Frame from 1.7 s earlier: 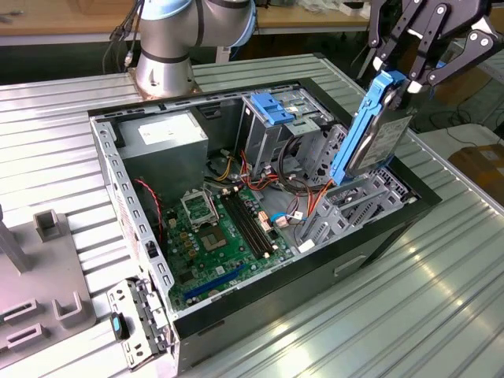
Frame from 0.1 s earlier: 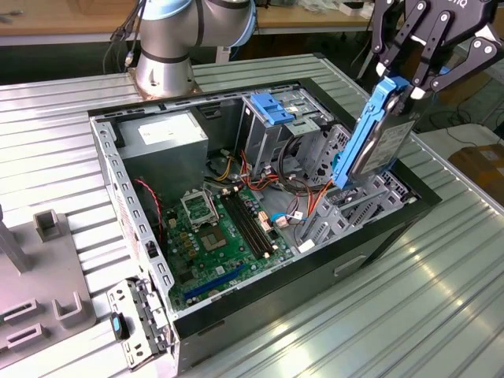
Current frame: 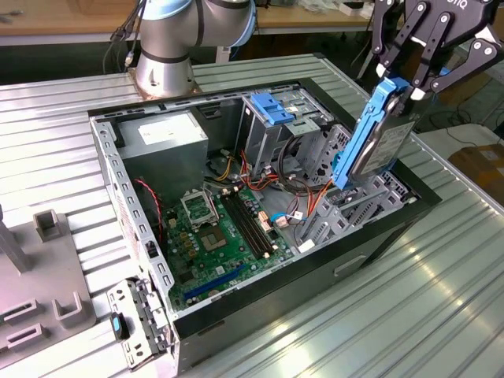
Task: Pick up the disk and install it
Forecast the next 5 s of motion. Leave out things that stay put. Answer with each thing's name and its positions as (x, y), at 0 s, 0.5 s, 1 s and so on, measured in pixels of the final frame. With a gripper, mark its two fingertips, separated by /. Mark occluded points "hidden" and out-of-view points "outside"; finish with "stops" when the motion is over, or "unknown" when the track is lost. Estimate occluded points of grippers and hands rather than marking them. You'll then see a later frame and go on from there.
hard disk in blue caddy: (387, 130) (387, 130) (386, 135) (384, 143) (383, 144) (383, 145) (382, 146) stops
gripper: (381, 98)/(399, 111) (381, 99)/(399, 112) (379, 107)/(397, 120) (379, 113)/(396, 126) (378, 115)/(395, 128) (378, 116)/(395, 129) (378, 116)/(394, 129) (377, 119)/(393, 132) stops

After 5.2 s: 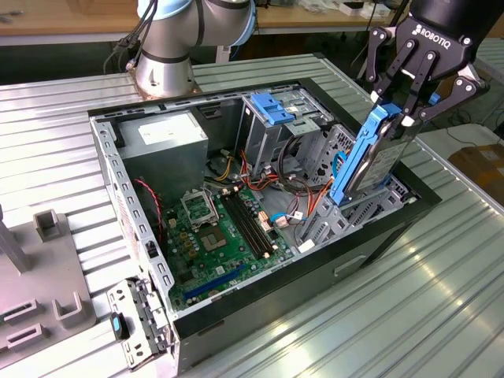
hard disk in blue caddy: (380, 150) (378, 151) (372, 161) (367, 169) (364, 174) (360, 180) (357, 186) (354, 190) (352, 194) (347, 202) (343, 209)
gripper: (375, 122)/(391, 134) (373, 123)/(389, 136) (368, 134)/(383, 147) (363, 145)/(378, 158) (359, 157)/(373, 170) (354, 167)/(367, 180) (353, 170)/(366, 182) (349, 175)/(362, 188) (348, 178)/(360, 191) (346, 177)/(362, 192) (345, 175)/(364, 194)

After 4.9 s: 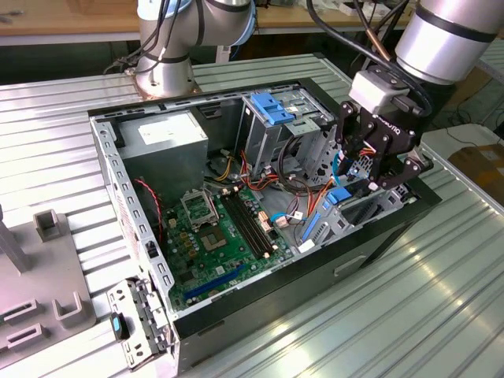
gripper: (345, 175)/(364, 194) (351, 172)/(370, 191) (356, 171)/(375, 189) (356, 171)/(375, 189) (356, 171)/(375, 189) (357, 170)/(376, 188) (359, 169)/(378, 187) (359, 169)/(378, 187) (359, 169)/(378, 187) (362, 167)/(381, 185) (355, 165)/(373, 182)

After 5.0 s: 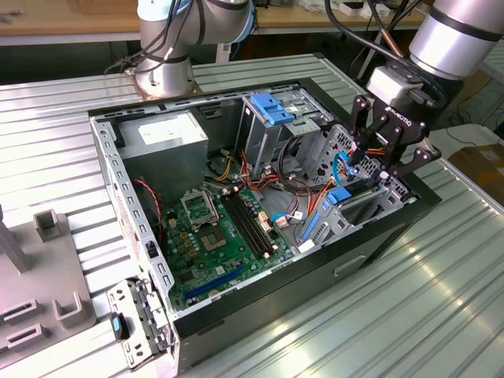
gripper: (355, 165)/(373, 182) (351, 165)/(368, 182) (349, 161)/(365, 179) (354, 163)/(362, 172) (359, 169)/(365, 176) (356, 173)/(362, 180) (351, 166)/(356, 173) (353, 163)/(358, 170) (358, 160)/(362, 167) (359, 167)/(363, 174) (358, 167)/(363, 175)

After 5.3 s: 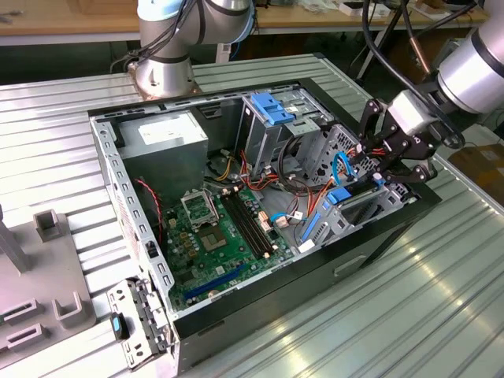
gripper: (356, 164)/(365, 177) (356, 164)/(366, 179) (353, 168)/(362, 182) (351, 166)/(360, 180) (351, 166)/(360, 180) (350, 166)/(359, 181) (345, 160)/(353, 174) (347, 164)/(351, 171) (348, 165)/(350, 169) (349, 164)/(351, 167) (354, 167)/(357, 171)

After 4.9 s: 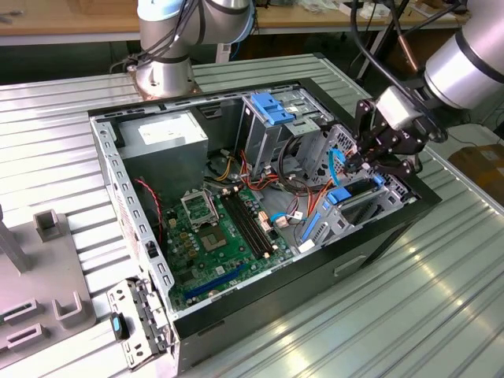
gripper: (353, 165)/(355, 169) (362, 174)/(365, 177) stops

